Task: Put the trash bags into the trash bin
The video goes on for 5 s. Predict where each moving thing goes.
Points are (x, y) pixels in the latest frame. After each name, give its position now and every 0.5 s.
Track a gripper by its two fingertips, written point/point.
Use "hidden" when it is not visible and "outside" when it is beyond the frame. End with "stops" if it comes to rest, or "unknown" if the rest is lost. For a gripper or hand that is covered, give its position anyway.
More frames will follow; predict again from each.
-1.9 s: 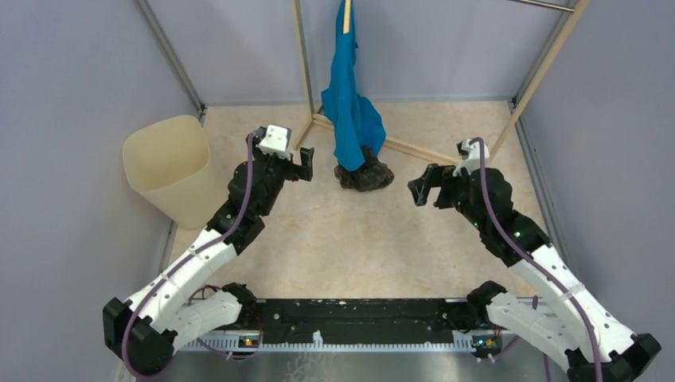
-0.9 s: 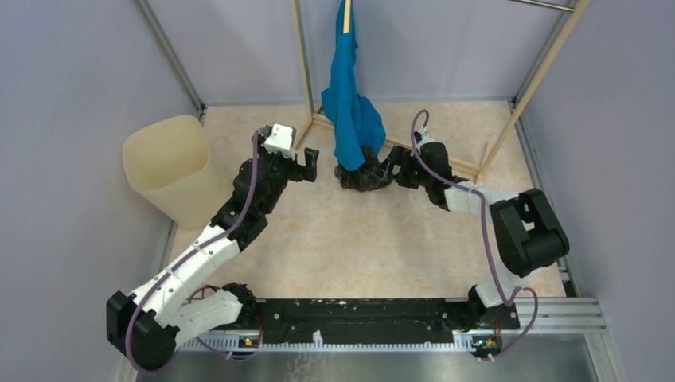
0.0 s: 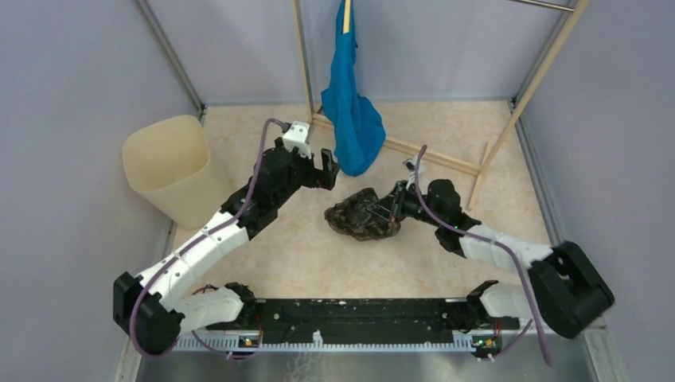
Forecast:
dark translucent trash bag: (363, 216) (365, 232) (359, 239) (354, 245) (349, 251) (345, 241) (342, 218) (344, 241) (340, 207) (348, 215) (338, 220)
robot's left gripper: (308, 157)/(337, 165) (314, 219)/(334, 219) (334, 240)/(350, 242) (341, 241)/(341, 241) (320, 251)/(320, 251) (320, 254)/(320, 254) (312, 214)/(312, 214) (293, 235)/(293, 235) (280, 212)/(280, 212) (277, 205)/(277, 205) (269, 209)/(269, 209)
robot's right gripper: (368, 206)/(368, 206) (369, 223)/(369, 223) (373, 235)/(373, 235) (372, 238)/(376, 236) (390, 233)/(410, 232) (375, 251)/(388, 250) (376, 220)/(376, 220) (394, 248)/(394, 248) (389, 213)/(389, 213) (395, 203)/(395, 203) (398, 229)/(398, 229)

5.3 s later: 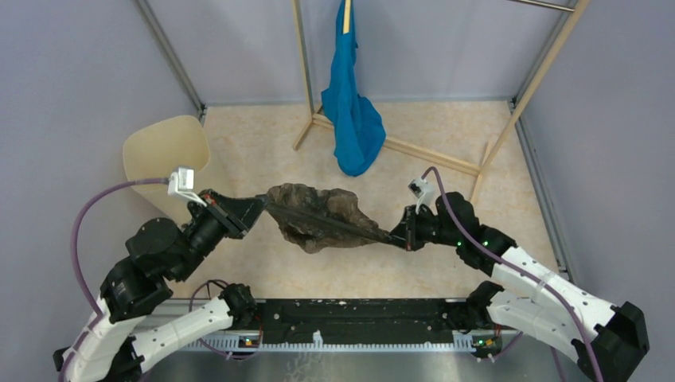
dark translucent trash bag: (322, 217) (330, 225) (338, 227) (339, 230) (336, 232) (363, 223) (386, 219) (384, 224) (373, 230) (363, 236) (356, 234)
robot's left gripper: (267, 197)/(267, 197) (287, 199)/(287, 199) (300, 207)/(300, 207) (310, 206)/(310, 206) (312, 203)/(312, 203) (298, 205)/(319, 202) (321, 241)/(341, 238) (371, 242)/(381, 240) (350, 231)/(350, 231) (312, 244)/(312, 244) (310, 246)/(310, 246)
robot's right gripper: (385, 238)/(385, 238) (386, 241)/(386, 241) (394, 234)/(394, 233) (384, 246)/(405, 237) (320, 245)/(340, 225) (373, 210)/(373, 210) (405, 212)/(405, 212) (404, 221)/(404, 221) (413, 229)/(413, 229) (406, 236)/(408, 236) (391, 229)/(410, 226)

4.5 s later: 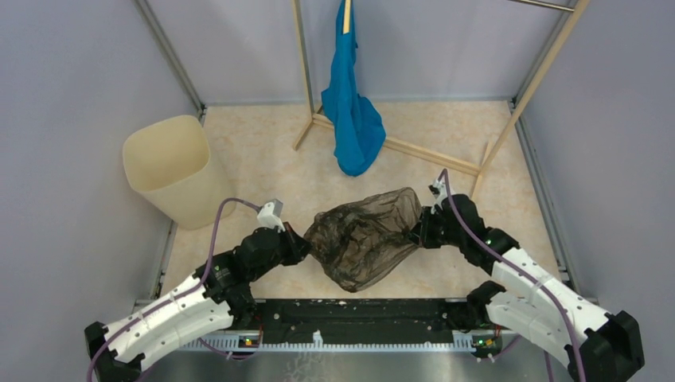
dark translucent trash bag: (363, 236) (356, 234) (349, 231) (344, 229) (342, 228) (345, 230) (352, 227) (374, 192) (383, 194) (371, 247) (372, 253)
robot's left gripper: (313, 244)/(313, 244) (310, 246)/(310, 246) (309, 249)/(309, 249) (309, 248)/(309, 248) (310, 249)/(310, 249) (311, 248)/(311, 248) (313, 248)/(313, 248) (321, 246)/(321, 246) (330, 178)/(330, 178) (330, 252)/(330, 252) (335, 213)/(335, 213)
robot's right gripper: (407, 236)/(408, 236) (391, 229)/(410, 226) (382, 222)/(397, 219) (377, 218)/(396, 215) (363, 196)/(381, 194) (366, 199)/(375, 198) (381, 208)/(382, 208) (395, 222)/(395, 222) (476, 166)/(476, 166) (413, 242)/(413, 242) (421, 211)/(421, 211)

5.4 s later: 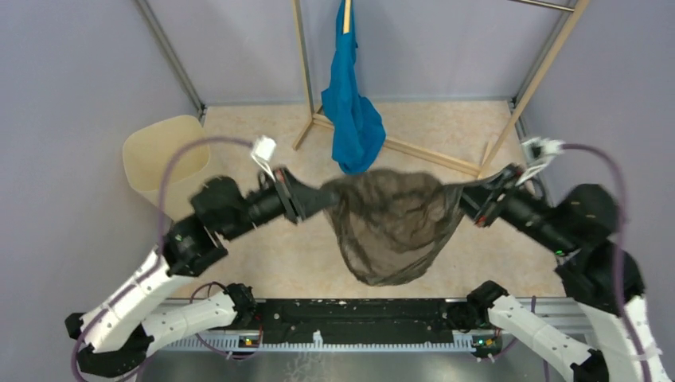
dark translucent trash bag: (392, 223) (402, 152) (403, 161) (371, 246) (371, 217) (368, 165) (363, 244) (376, 209) (361, 239) (352, 241) (352, 221)
robot's left gripper: (337, 196)/(337, 196) (325, 263)/(325, 263) (338, 176)/(338, 176) (318, 226)/(318, 226) (316, 248)/(316, 248) (288, 125)/(288, 125) (314, 253)/(314, 253) (309, 220)/(309, 220) (293, 213)/(293, 213) (299, 239)/(299, 239) (299, 236)/(299, 236)
robot's right gripper: (442, 188)/(442, 188) (419, 252)/(419, 252) (462, 181)/(462, 181) (435, 219)/(435, 219) (420, 247)/(420, 247) (483, 154)/(483, 154) (419, 249)/(419, 249) (425, 218)/(425, 218) (426, 211)/(426, 211) (408, 253)/(408, 253) (399, 254)/(399, 254)

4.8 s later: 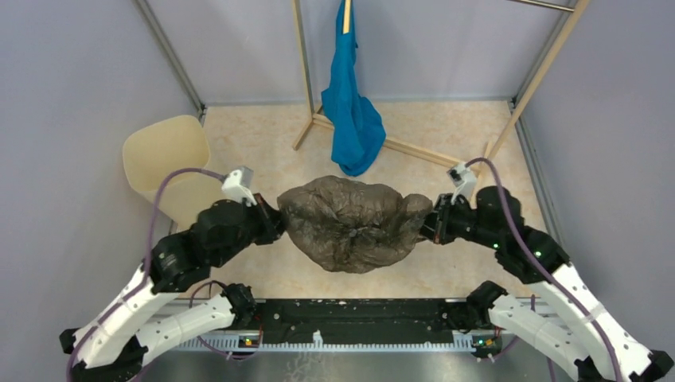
dark translucent trash bag: (352, 224) (351, 217) (354, 225) (356, 229) (369, 220) (377, 223) (378, 232) (377, 235) (377, 231) (393, 229) (399, 234)
robot's left gripper: (292, 218)/(292, 218) (298, 233)/(298, 233) (295, 226)/(295, 226) (289, 212)/(289, 212) (326, 195)/(326, 195) (348, 214)/(348, 214) (367, 214)/(367, 214) (370, 212)/(370, 212) (359, 210)/(370, 208) (286, 189)/(316, 187) (203, 142)/(237, 131)
robot's right gripper: (410, 225)/(410, 225) (400, 251)/(400, 251) (421, 220)/(421, 220) (423, 218)/(423, 218) (418, 201)/(418, 201) (395, 212)/(396, 212) (370, 214)/(381, 209) (355, 232)/(373, 218) (367, 222)/(368, 222) (403, 221)/(403, 221) (409, 226)/(409, 226)

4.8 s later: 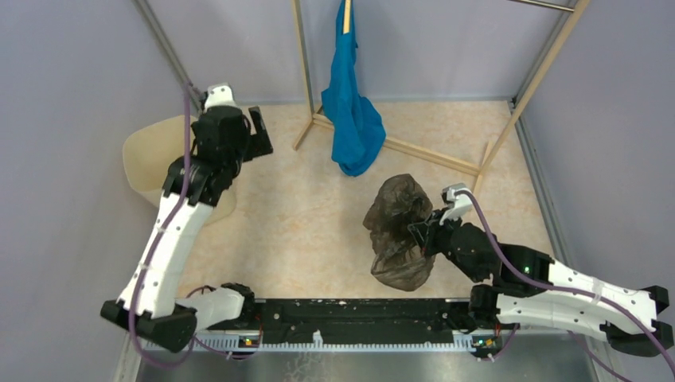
dark translucent trash bag: (400, 232) (397, 237) (394, 235) (397, 238) (405, 238) (415, 232) (436, 221) (459, 213) (472, 212) (470, 206) (468, 199)
cream plastic trash bin: (178, 171) (178, 171) (178, 171) (197, 165) (220, 182) (264, 205) (318, 212) (339, 216) (339, 216) (353, 217) (369, 217)
robot's left gripper: (226, 147)/(261, 138) (190, 141)/(214, 131) (206, 145)/(210, 143) (226, 143)/(226, 143) (255, 165)/(255, 165) (291, 195)/(291, 195) (366, 217)/(366, 217) (375, 217)/(400, 227) (274, 180)/(309, 179) (289, 195)/(296, 195) (316, 201)/(316, 201)
robot's right gripper: (410, 224)/(410, 224) (404, 228)/(404, 228) (401, 225)/(401, 225) (408, 228)/(408, 228) (414, 230)/(415, 230) (428, 225)/(428, 225) (445, 214)/(445, 214) (487, 204)/(487, 204) (490, 205)/(490, 205) (487, 206)/(487, 206) (481, 197)/(481, 197)

